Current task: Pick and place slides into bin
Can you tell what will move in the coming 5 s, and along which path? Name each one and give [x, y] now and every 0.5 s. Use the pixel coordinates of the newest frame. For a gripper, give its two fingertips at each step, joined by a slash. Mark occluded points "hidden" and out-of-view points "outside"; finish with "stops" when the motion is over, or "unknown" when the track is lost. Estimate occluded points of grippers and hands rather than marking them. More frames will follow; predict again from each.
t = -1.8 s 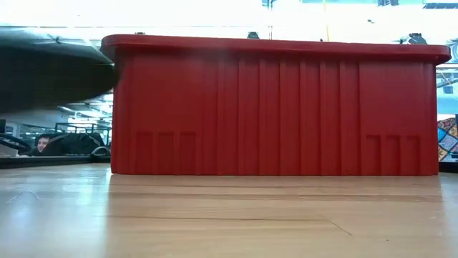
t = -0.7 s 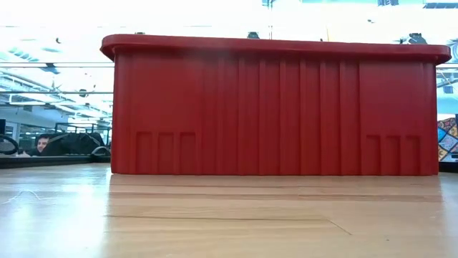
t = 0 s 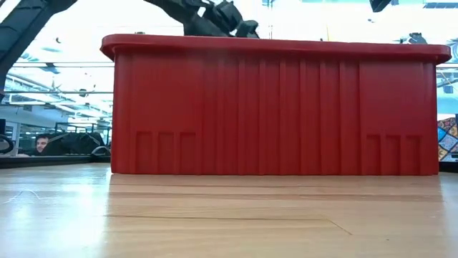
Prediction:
robot's left gripper: [256, 77]/[256, 77] [251, 103]/[251, 103] [258, 110]/[258, 110] [259, 111]/[259, 111] [257, 113]/[265, 103] [259, 92]/[270, 74] outside outside outside outside outside

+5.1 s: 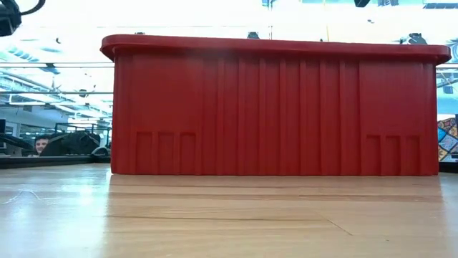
robot's left gripper: outside outside outside outside outside outside outside outside outside outside [202, 60]/[202, 60]

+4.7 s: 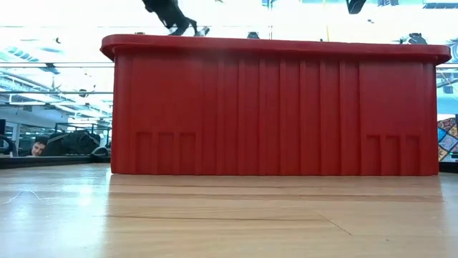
robot's left gripper: [183, 24]/[183, 24] [207, 81]/[207, 81] [209, 106]/[209, 106] [212, 106]/[212, 105] [212, 83]/[213, 77] [211, 37]/[210, 30] outside outside outside outside outside
robot's right gripper: outside outside outside outside outside outside outside outside [385, 1]/[385, 1] [383, 18]/[383, 18] [383, 5]/[383, 5]

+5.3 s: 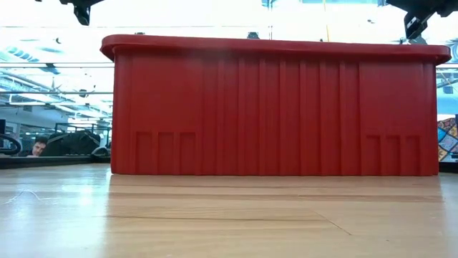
robot's right gripper: [383, 5]/[383, 5] [383, 5]/[383, 5] outside outside outside outside outside [360, 5]/[360, 5] [356, 7]/[356, 7] [354, 33]/[354, 33] [354, 27]/[354, 27]

